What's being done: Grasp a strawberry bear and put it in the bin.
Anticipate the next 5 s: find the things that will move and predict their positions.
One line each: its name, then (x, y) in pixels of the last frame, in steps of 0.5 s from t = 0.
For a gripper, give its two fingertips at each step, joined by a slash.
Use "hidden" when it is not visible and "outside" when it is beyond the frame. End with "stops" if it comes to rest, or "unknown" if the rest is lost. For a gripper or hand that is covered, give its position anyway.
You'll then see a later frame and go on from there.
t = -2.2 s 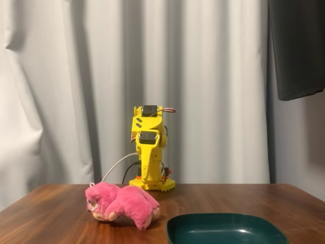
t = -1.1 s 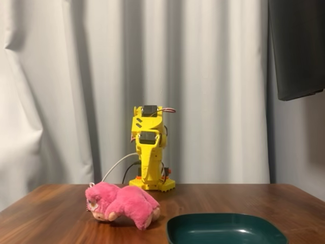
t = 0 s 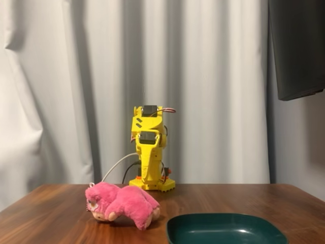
yellow robot gripper: (144, 181)/(147, 183) (144, 180)/(147, 183) (127, 174)/(132, 181) (124, 163)/(129, 168) (135, 152)/(137, 152) (130, 150)/(134, 150) (123, 152)/(131, 154) (115, 157)/(129, 162) (106, 162)/(127, 171) (103, 175)/(127, 183) (103, 191)/(126, 196)

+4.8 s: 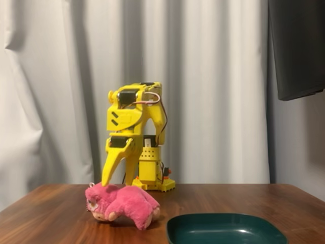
pink plush bear: (123, 205) (122, 206) (123, 204) (125, 201) (142, 149) (159, 147) (176, 144) (193, 142) (229, 155) (224, 152) (232, 224)
yellow robot gripper: (104, 186)/(128, 192) (104, 196)/(126, 200) (118, 202)/(133, 203) (121, 200)/(129, 202) (139, 148)/(143, 151) (158, 144)/(159, 150) (177, 139)/(174, 148) (196, 135)/(189, 147) (232, 147)/(221, 158) (227, 145)/(216, 157) (220, 151)/(214, 178)

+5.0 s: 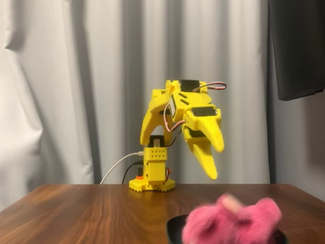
yellow robot gripper: (220, 151)/(214, 178) (197, 142)/(196, 146) (154, 100)/(153, 104) (148, 121)/(150, 123) (146, 148)/(148, 148) (147, 182)/(149, 184) stops

